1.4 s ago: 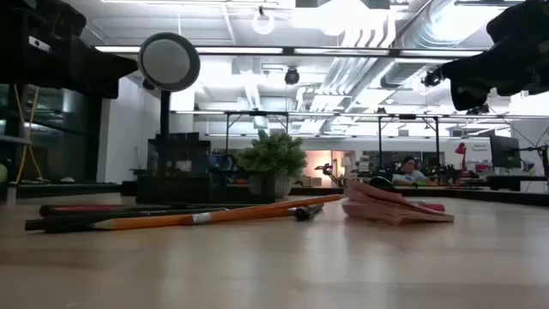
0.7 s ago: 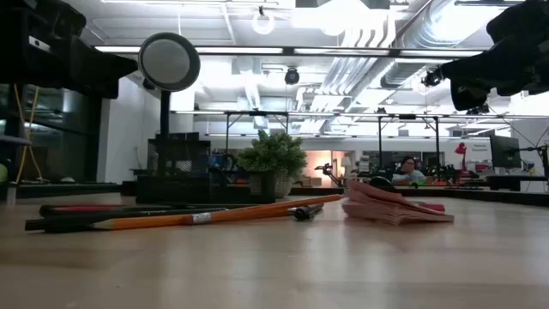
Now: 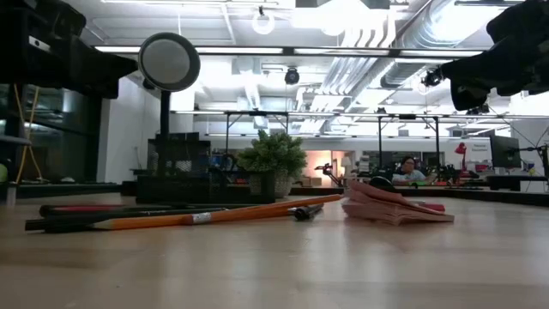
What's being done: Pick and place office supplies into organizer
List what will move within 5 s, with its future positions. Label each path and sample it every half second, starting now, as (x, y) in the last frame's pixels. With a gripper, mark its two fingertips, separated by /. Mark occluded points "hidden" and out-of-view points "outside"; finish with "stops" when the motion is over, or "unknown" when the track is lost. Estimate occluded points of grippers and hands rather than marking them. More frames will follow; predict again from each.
robot's right gripper: (439, 71)/(439, 71) (440, 71)/(439, 71) (440, 71)/(439, 71) (440, 71)/(439, 71) (440, 71)/(439, 71) (440, 71)/(439, 71) (439, 71)/(439, 71) (440, 71)/(439, 71) (440, 71)/(439, 71) (435, 58)/(435, 58) (422, 70)/(422, 70)

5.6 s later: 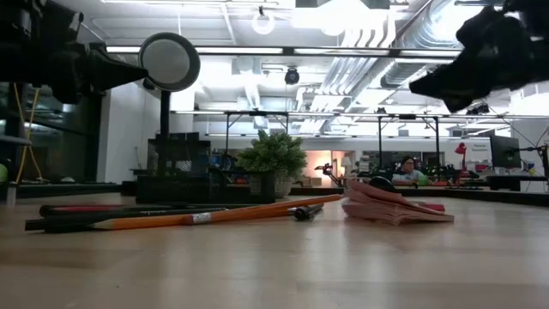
robot's left gripper: (146, 62)/(146, 62) (148, 69)/(148, 69) (149, 75)/(149, 75) stops
robot's right gripper: (404, 86)/(404, 87) (379, 125)/(377, 127) (388, 164)/(386, 163) (406, 199)/(402, 197) (402, 211)/(400, 208) (391, 207)/(391, 207) (366, 187)/(366, 187) (365, 184)/(365, 184) (363, 186)/(369, 189) (361, 207)/(367, 209) (358, 205)/(363, 205)

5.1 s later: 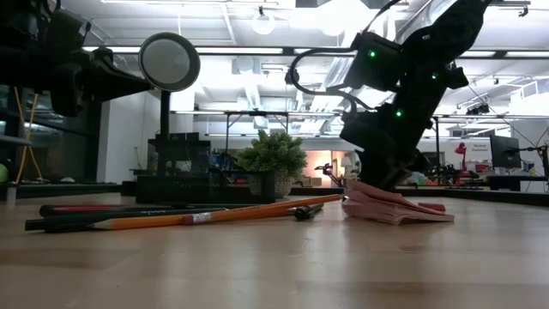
black binder clip: (349, 200) (346, 201) (346, 193) (301, 152) (257, 111) (201, 120) (166, 147) (166, 158) hidden hidden hidden
robot's right gripper: (359, 205)/(364, 206) (360, 219)/(362, 219) (354, 199)/(354, 199) (329, 172)/(329, 173) (269, 92)/(269, 92) (202, 129)/(202, 129) (178, 155)/(178, 155) (183, 165)/(188, 161) (209, 141)/(215, 135) (302, 151)/(306, 146) (352, 178)/(355, 171)

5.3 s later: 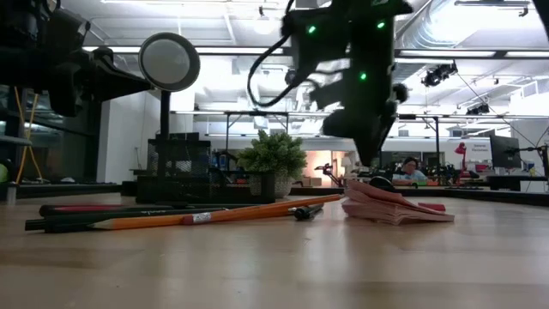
black binder clip: hidden hidden hidden hidden hidden hidden hidden (273, 129) (226, 131) (189, 139) (171, 156)
orange pencil with red eraser: (262, 209) (262, 209) (262, 209) (262, 209) (262, 209) (263, 209) (264, 209) (267, 209) (273, 209) stops
robot's right gripper: (369, 165)/(374, 159) (350, 174)/(362, 177) (352, 179)/(364, 183) (351, 205)/(364, 207) (360, 213)/(362, 213) (334, 195)/(334, 195) (288, 136)/(288, 136) (231, 119)/(231, 119) (196, 124)/(196, 124) (170, 124)/(170, 124) (165, 150)/(165, 150)

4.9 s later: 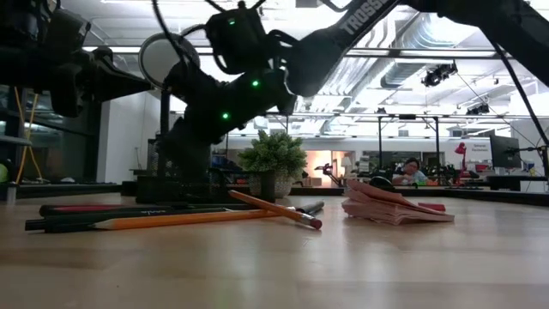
robot's left gripper: (149, 75)/(149, 75) (149, 75)/(149, 75) (149, 75)/(149, 75) (149, 75)/(149, 75) (149, 74)/(149, 75) (148, 74)/(148, 74) (139, 75)/(139, 75) (135, 97)/(135, 97) (145, 88)/(142, 85) stops
robot's right gripper: (165, 146)/(165, 146) (169, 157)/(173, 150) (206, 135)/(210, 123) (307, 135)/(312, 125) (343, 137)/(347, 129) (406, 131)/(412, 129) (412, 160)/(420, 162) (405, 159)/(413, 161) (401, 162)/(415, 166) (406, 195)/(423, 198) (422, 200)/(439, 202)

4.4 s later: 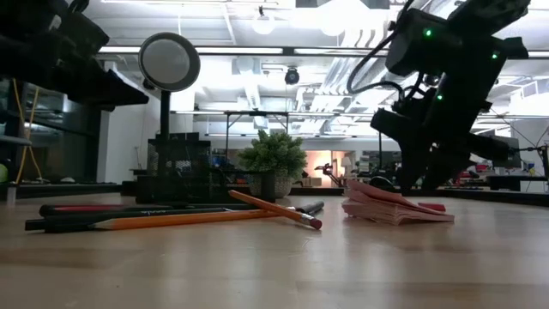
pink eraser: (427, 207) (429, 207) (430, 208) (431, 207) (425, 202) (391, 175) (331, 126) (285, 124) (241, 133) (198, 142) (190, 147)
robot's left gripper: (145, 89)/(142, 85) (145, 89)/(142, 86) (145, 89)/(142, 86) (146, 89)/(143, 87) (146, 89)/(143, 87) (146, 89)/(143, 87) (146, 89)/(143, 87) (146, 89)/(143, 87) (148, 82)/(145, 80) (145, 48)/(138, 44) (145, 48)/(138, 45)
robot's right gripper: (405, 193)/(422, 196) (424, 201)/(441, 202) (416, 204)/(433, 206) (415, 210)/(430, 212) (415, 210)/(422, 211) (373, 175)/(380, 176) (314, 120)/(320, 123) (271, 104)/(276, 108) (209, 119)/(214, 120) (175, 132)/(179, 131) (176, 139)/(180, 139)

